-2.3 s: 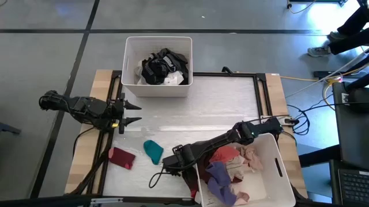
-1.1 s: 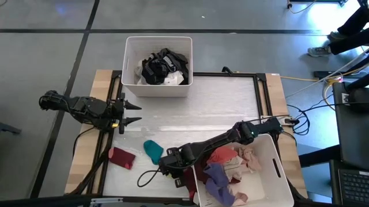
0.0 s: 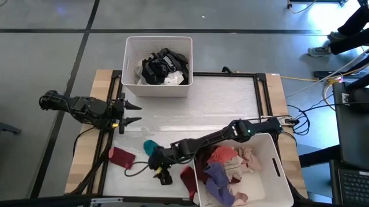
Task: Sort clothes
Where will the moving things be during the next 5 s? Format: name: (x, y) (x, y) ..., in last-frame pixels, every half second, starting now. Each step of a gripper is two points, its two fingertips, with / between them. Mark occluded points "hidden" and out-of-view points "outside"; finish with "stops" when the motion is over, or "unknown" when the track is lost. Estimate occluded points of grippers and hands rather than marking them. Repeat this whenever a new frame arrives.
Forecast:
white basket of colored clothes: (240, 172) (242, 172) (242, 172) (242, 172) (239, 170) (231, 164) stops
maroon sock with white tag: (189, 182) (189, 182) (190, 182) (188, 180) (181, 171) (167, 153) (181, 149) (198, 151) (204, 154) (202, 157) (202, 158)
robot's right gripper: (154, 177)/(152, 167) (180, 178)/(178, 169) (187, 174)/(183, 166) (179, 171)/(179, 170) (168, 164)/(168, 163) (163, 150)/(163, 150) (179, 136)/(179, 135) (208, 139)/(208, 138) (217, 149)/(217, 149) (219, 155)/(223, 150) (206, 154)/(213, 146)

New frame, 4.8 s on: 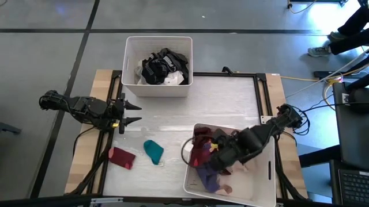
maroon sock with white tag: (201, 157) (205, 160) (205, 161) (205, 162) (205, 162) (207, 162) stops
teal sock: (153, 151) (153, 151) (153, 151) (153, 151) (153, 151) (153, 151) (153, 151) (153, 150) (154, 147) (159, 143) (171, 141)
robot's right gripper: (214, 155)/(221, 147) (195, 141)/(202, 132) (167, 147)/(170, 136) (151, 147)/(154, 136) (146, 148)/(149, 138) (150, 151)/(152, 141) (158, 152)/(160, 143) (160, 151)/(160, 147) (156, 149)/(156, 148) (159, 144)/(159, 143) (177, 142)/(177, 141)

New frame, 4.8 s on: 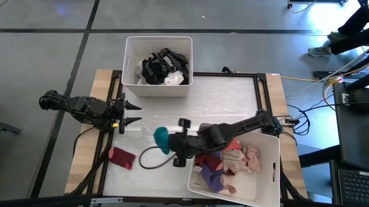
teal sock: (163, 140) (183, 144) (204, 148) (215, 144) stops
robot's left gripper: (142, 109)/(142, 118) (142, 109)/(142, 118) (142, 109)/(142, 118) (142, 109)/(142, 118) (142, 109)/(142, 118) (142, 109)/(142, 118) (151, 114)/(151, 122) (145, 122)/(146, 130) (129, 144)/(130, 152) (127, 158)/(126, 167) (130, 159)/(129, 165)
robot's right gripper: (168, 141)/(168, 140) (196, 145)/(196, 145) (211, 152)/(212, 151) (219, 146)/(219, 145) (220, 157)/(227, 149) (214, 158)/(220, 146) (203, 151)/(211, 140) (198, 149)/(204, 139) stops

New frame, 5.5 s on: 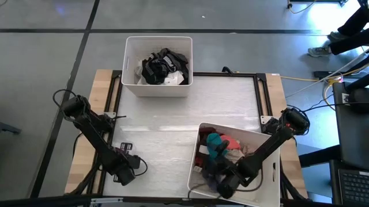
maroon sock with white tag: (209, 162) (209, 162) (209, 162) (209, 162) (209, 162) (209, 162) (209, 162) (209, 162) (209, 162) (208, 165) (207, 170)
teal sock: (216, 147) (216, 147) (216, 148) (217, 148) (217, 148) (217, 148) (217, 148) (216, 148) (215, 148) (213, 151) (209, 155)
maroon sock with red trim: hidden hidden (145, 148) (152, 151) (155, 152) (160, 148) (189, 140) (212, 141) (216, 146) (216, 149) (215, 154)
robot's left gripper: (129, 162)/(129, 162) (135, 157)/(135, 157) (141, 147)/(141, 147) (149, 148)/(149, 148) (152, 147)/(152, 147) (153, 139)/(152, 146) (145, 131)/(143, 139) (145, 133)/(144, 140) (145, 133)/(144, 140) (146, 129)/(145, 137) (146, 129)/(145, 137)
robot's right gripper: (197, 150)/(203, 140) (187, 154)/(191, 142) (167, 152)/(167, 139) (156, 160)/(153, 147) (153, 153)/(153, 152) (159, 145)/(159, 145) (189, 134)/(190, 133) (218, 142)/(219, 141) (224, 155)/(228, 149) (211, 116)/(216, 108) (207, 130)/(208, 124)

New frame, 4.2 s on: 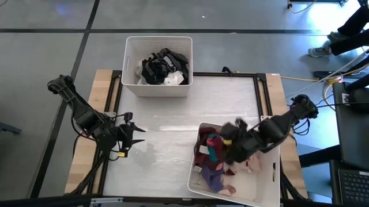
maroon sock with white tag: (209, 162) (208, 167) (207, 171) stops
teal sock: (215, 148) (211, 152) (209, 156) stops
maroon sock with red trim: (216, 146) (215, 151) (215, 155) stops
robot's left gripper: (145, 132)/(145, 139) (146, 129)/(145, 137) (146, 129)/(145, 137) (143, 125)/(143, 126) (147, 111)/(147, 111) (148, 107)/(148, 107) (147, 109)/(147, 109) (146, 110)/(146, 110) (146, 109)/(146, 110) (146, 110)/(146, 110) (147, 115)/(147, 115)
robot's right gripper: (219, 148)/(223, 140) (209, 119)/(212, 112) (208, 132)/(208, 127) (189, 122)/(189, 120) (179, 113)/(179, 113) (189, 113)/(189, 113) (205, 110)/(205, 109) (219, 109)/(219, 109) (226, 112)/(226, 111) (228, 115)/(228, 115) (228, 116)/(228, 116)

